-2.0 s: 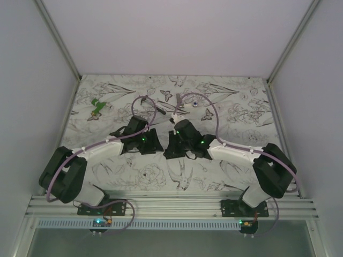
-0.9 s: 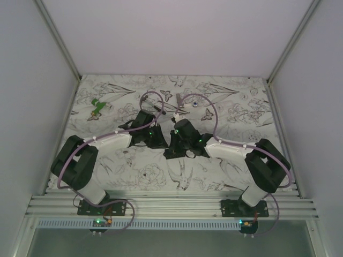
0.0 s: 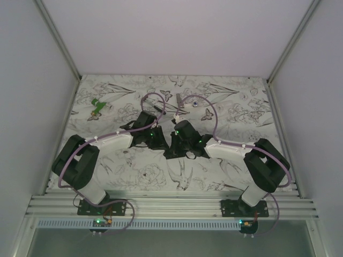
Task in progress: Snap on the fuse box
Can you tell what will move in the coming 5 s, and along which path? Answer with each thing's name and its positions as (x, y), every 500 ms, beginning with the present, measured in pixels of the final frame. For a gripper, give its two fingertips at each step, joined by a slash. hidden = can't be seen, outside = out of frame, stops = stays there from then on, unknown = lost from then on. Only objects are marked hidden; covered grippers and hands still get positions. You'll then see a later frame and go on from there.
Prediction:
robot's left gripper: (167, 148)/(169, 148) (157, 149)/(162, 147) (152, 150)/(162, 148) (149, 150)/(161, 147) (146, 151)/(160, 147) stops

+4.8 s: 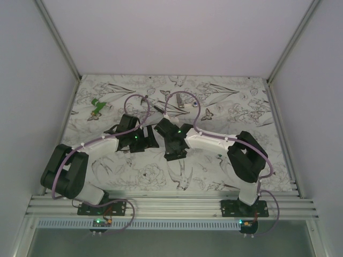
robot's left gripper: (144, 150)/(158, 146) (144, 150)/(158, 146) (144, 150)/(158, 146) (144, 150)/(158, 146) (144, 150)/(158, 146) (144, 150)/(158, 146) (143, 151)/(157, 146) (143, 151)/(157, 146) (146, 143)/(158, 140) (161, 139)/(166, 142) (168, 146)/(170, 148)
robot's right gripper: (171, 152)/(171, 152) (170, 152)/(170, 152) (170, 153)/(170, 153) (168, 152)/(170, 151) (168, 151)/(169, 150) (165, 156)/(168, 154) (165, 156)/(168, 154) (167, 154)/(168, 154) (174, 141)/(174, 141) (172, 142)/(172, 142) (170, 145)/(170, 145)

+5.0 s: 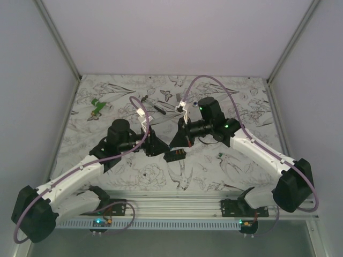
small blue fuse: (170, 148) (171, 148) (165, 138) (161, 132) (162, 133) (161, 133) (163, 136) hidden hidden hidden hidden
robot's left gripper: (168, 146)/(170, 148) (170, 148)/(170, 148) (162, 137)/(162, 137) (160, 134)/(160, 134) (160, 134)/(160, 134) (160, 134)/(160, 134) (154, 138)/(158, 140) (141, 146)/(152, 145) (133, 148)/(149, 146) (130, 150)/(147, 148) (127, 149)/(144, 147)
robot's right gripper: (170, 145)/(170, 145) (169, 145)/(170, 144) (170, 138)/(172, 134) (165, 132)/(166, 129) (162, 131)/(163, 130) (162, 131)/(162, 131) (164, 133)/(164, 133) (168, 144)/(168, 144) (170, 149)/(170, 149) (169, 152)/(169, 152) (171, 152)/(171, 152)

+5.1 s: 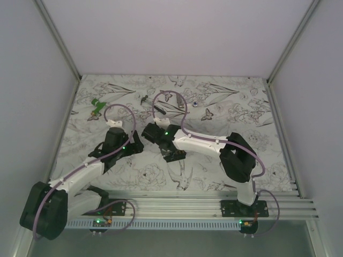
robot's left gripper: (126, 149)/(142, 145) (125, 149)/(141, 145) (125, 149)/(141, 145) (125, 149)/(141, 145) (125, 149)/(141, 145) (125, 149)/(141, 144) (124, 150)/(141, 145) (125, 150)/(141, 145) (126, 149)/(142, 145) (129, 150)/(145, 146) (135, 151)/(149, 147)

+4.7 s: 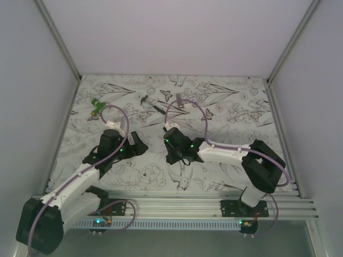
black fuse box: (176, 156) (176, 156) (176, 156) (171, 157) (168, 158) (168, 158) (168, 158) (168, 158) (169, 158) stops
robot's left gripper: (132, 150)/(147, 147) (140, 152)/(153, 149) (149, 154)/(157, 152) (148, 154)/(157, 151) (150, 154)/(157, 152) (159, 156)/(161, 155) (161, 155)/(162, 154) (162, 155)/(163, 155) (163, 154)/(163, 154) (165, 156)/(166, 156) (165, 156)/(168, 156)
robot's right gripper: (169, 156)/(173, 154) (170, 149)/(177, 146) (191, 144)/(195, 143) (187, 155)/(190, 154) (179, 159)/(183, 158) (177, 155)/(180, 154) (167, 153)/(168, 153) (164, 156)/(164, 156) (164, 156)/(164, 156) (166, 154)/(168, 154) (183, 152)/(187, 152)

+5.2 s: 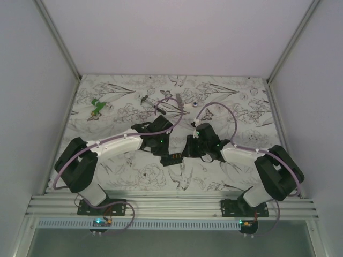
black fuse box: (171, 159) (169, 159) (166, 159) (165, 160) stops
robot's left gripper: (165, 156)/(168, 156) (165, 156)/(166, 156) (162, 156)/(163, 156) (158, 158)/(160, 158) (157, 156)/(160, 156) (158, 157)/(160, 157) stops
robot's right gripper: (182, 154)/(185, 154) (179, 156)/(182, 156) (176, 156)/(179, 156) (175, 157)/(178, 157) (176, 159)/(180, 159) stops

